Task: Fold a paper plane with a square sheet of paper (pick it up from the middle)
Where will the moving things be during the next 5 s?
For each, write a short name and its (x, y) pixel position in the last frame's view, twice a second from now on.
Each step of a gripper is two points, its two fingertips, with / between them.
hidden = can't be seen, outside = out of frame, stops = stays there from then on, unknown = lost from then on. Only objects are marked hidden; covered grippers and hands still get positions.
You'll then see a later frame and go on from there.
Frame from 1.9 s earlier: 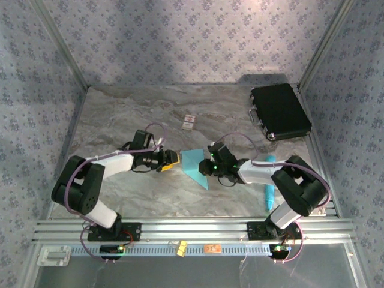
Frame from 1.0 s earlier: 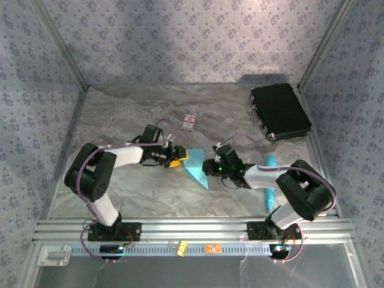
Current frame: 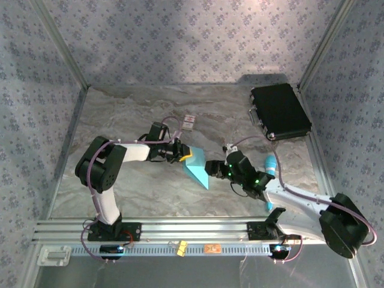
robot's right gripper: (207, 164)/(218, 163) (210, 171)/(224, 168) (205, 178)/(218, 170) (202, 183)/(212, 173) (200, 184)/(209, 175) (201, 180)/(208, 173) (201, 179)/(205, 175) stops

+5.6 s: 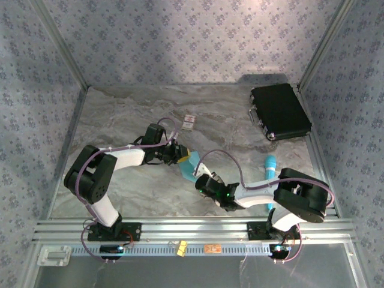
robot's left gripper: (188, 157)/(190, 156) (177, 153)/(183, 147) (174, 159)/(180, 154) (182, 159)/(183, 159) (192, 160)/(192, 160) stops
robot's right gripper: (202, 178)/(203, 177) (202, 178)/(203, 178) (198, 179)/(199, 179) (195, 178)/(196, 178) stops

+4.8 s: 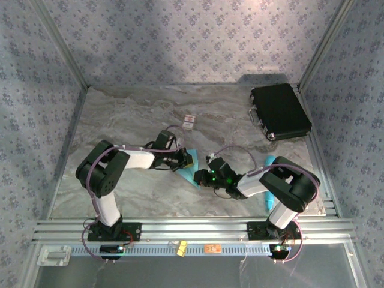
robot's right gripper: (194, 176)/(195, 177) (194, 177)/(195, 177) (194, 177)/(194, 177) (194, 176)/(195, 177) (196, 179)/(196, 180) (196, 181)/(197, 181) (196, 182)/(197, 182) (200, 174)/(206, 176) (198, 172)/(203, 174) (195, 175)/(198, 176) (195, 180)/(196, 180)

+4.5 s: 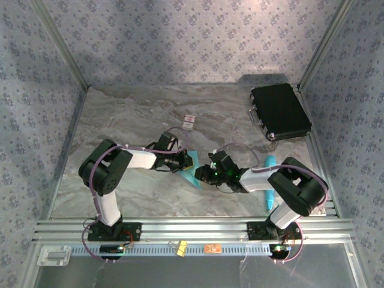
robot's right gripper: (195, 174)/(198, 176) (195, 180)/(196, 180) (195, 181)/(197, 181) (198, 183)/(198, 183) (199, 185)/(199, 185) (200, 189)/(200, 189) (203, 189)/(203, 189) (193, 172)/(193, 172) (189, 177)/(189, 177) (191, 179)/(191, 179) (193, 184)/(193, 184)

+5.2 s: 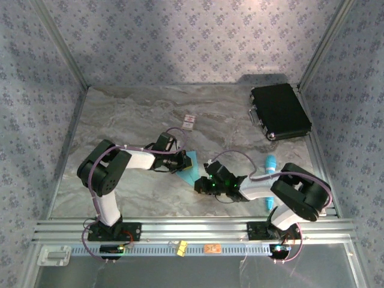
light blue folded paper: (188, 169) (188, 169) (188, 169) (187, 169) (187, 169) (186, 168) (185, 167) (183, 166) (182, 166) stops
robot's left gripper: (191, 165)/(192, 165) (191, 165)/(191, 165) (191, 165)/(191, 165) (191, 165)/(191, 165) (187, 163)/(189, 162) (190, 168)/(190, 168) (186, 165)/(187, 165) (181, 158)/(181, 158) (174, 151)/(174, 151) (167, 145)/(168, 145) (179, 152)/(179, 152)
robot's right gripper: (195, 187)/(195, 187) (199, 191)/(200, 191) (192, 172)/(192, 172) (191, 174)/(191, 174) (191, 176)/(191, 176) (190, 176)/(191, 176) (190, 176)/(190, 176) stops

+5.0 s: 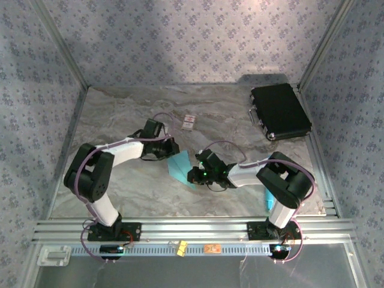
robot's right gripper: (188, 178)/(189, 178) (189, 178)/(189, 178) (182, 170)/(182, 170) (189, 178)/(189, 178) (185, 173)/(185, 173) (181, 169)/(181, 169) (193, 182)/(194, 182) (186, 174)/(186, 175) (192, 183)/(193, 183) (194, 184)/(195, 184) (187, 178)/(188, 179)

